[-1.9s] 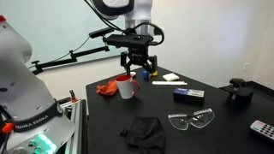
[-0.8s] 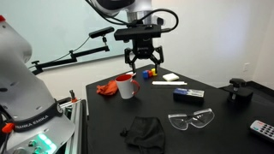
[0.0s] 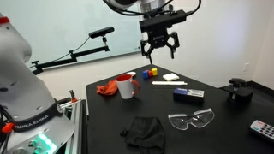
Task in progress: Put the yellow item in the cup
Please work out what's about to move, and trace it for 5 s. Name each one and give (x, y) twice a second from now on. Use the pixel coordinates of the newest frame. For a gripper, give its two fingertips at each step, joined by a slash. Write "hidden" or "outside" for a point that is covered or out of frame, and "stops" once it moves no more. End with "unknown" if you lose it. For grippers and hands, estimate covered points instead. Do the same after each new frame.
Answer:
gripper: (172, 58)/(153, 63) (169, 55)/(152, 62) (169, 49)/(158, 56) (168, 52)/(158, 59) (160, 59)/(153, 65) (160, 60)/(157, 66) (158, 60)/(157, 65) (155, 62)/(154, 68) (154, 65)/(154, 70) (156, 66)/(156, 71) (155, 67)/(156, 72)

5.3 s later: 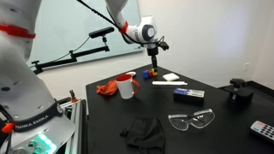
yellow block: (155, 72) (155, 72) (155, 72) (155, 72) (152, 71) (146, 68) (140, 65) (134, 65) (130, 68) (126, 70) (127, 72)
gripper: (155, 67)/(156, 72) (155, 68)/(156, 72) (155, 68)/(156, 73) (155, 71)/(156, 73) (156, 69)/(157, 71) (156, 65)/(156, 67) (143, 63)/(143, 65) (133, 64)/(132, 66) (128, 67)/(126, 68) (129, 69)/(127, 71) (129, 71)/(128, 73)

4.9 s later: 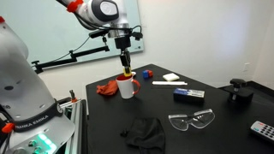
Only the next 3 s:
gripper: (130, 71)/(129, 73) (127, 72)/(126, 74) (127, 71)/(125, 73) (128, 67)/(126, 70) (149, 54)/(146, 59) (157, 55)/(153, 60) (158, 54)/(154, 59)

